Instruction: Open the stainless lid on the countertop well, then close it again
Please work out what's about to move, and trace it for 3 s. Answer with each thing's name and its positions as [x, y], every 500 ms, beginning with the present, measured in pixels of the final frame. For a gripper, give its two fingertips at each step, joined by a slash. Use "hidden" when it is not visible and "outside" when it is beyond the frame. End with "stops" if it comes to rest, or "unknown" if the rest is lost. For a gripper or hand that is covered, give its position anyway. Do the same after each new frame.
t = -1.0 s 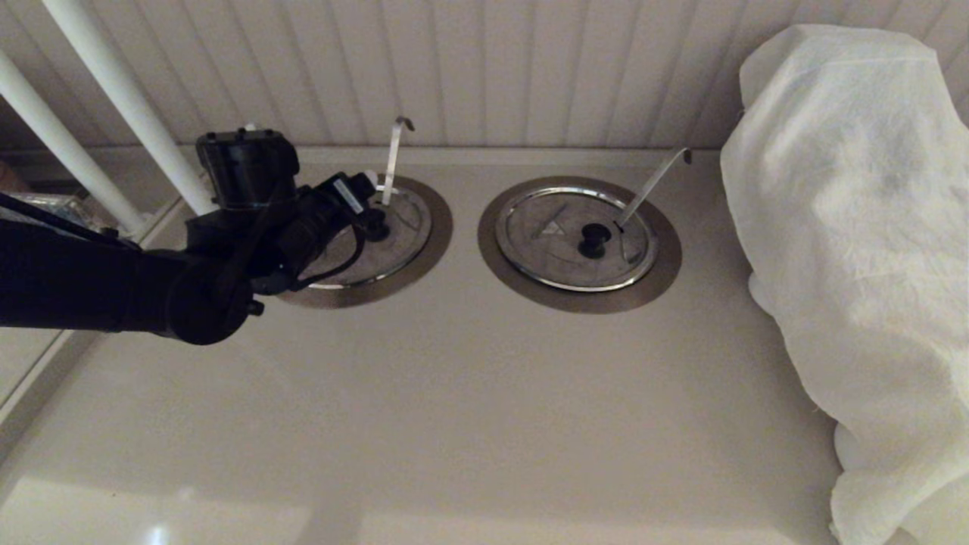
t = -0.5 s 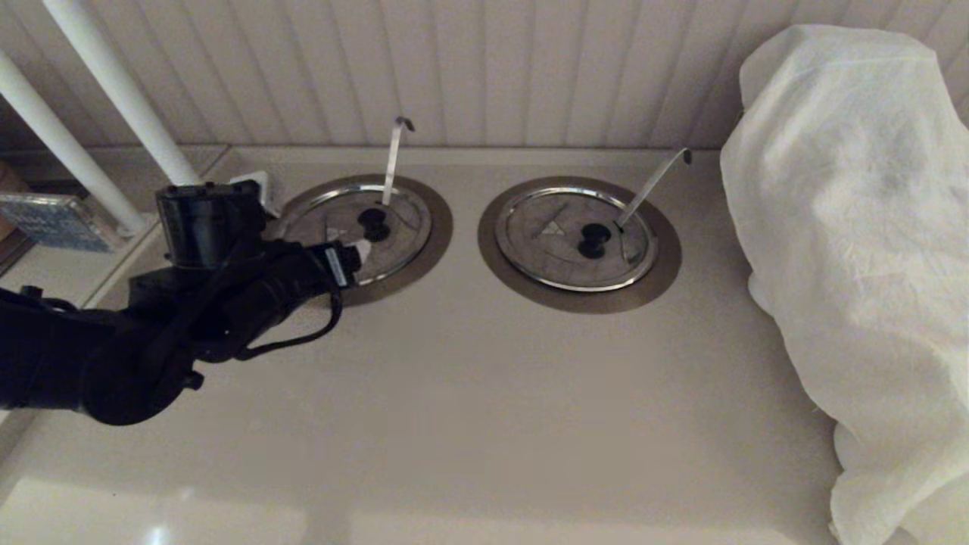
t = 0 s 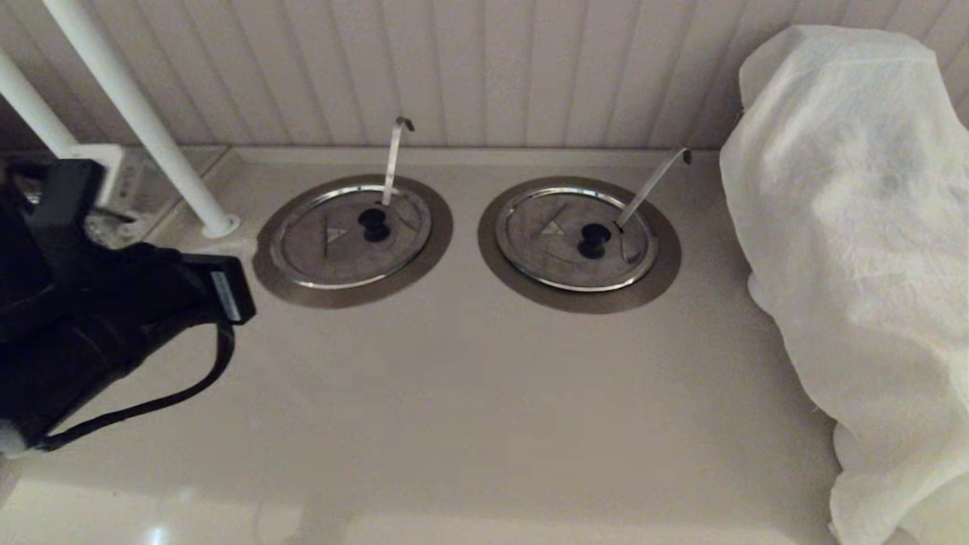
robot's left gripper: [249, 244]/[253, 244] outside outside outside outside stops

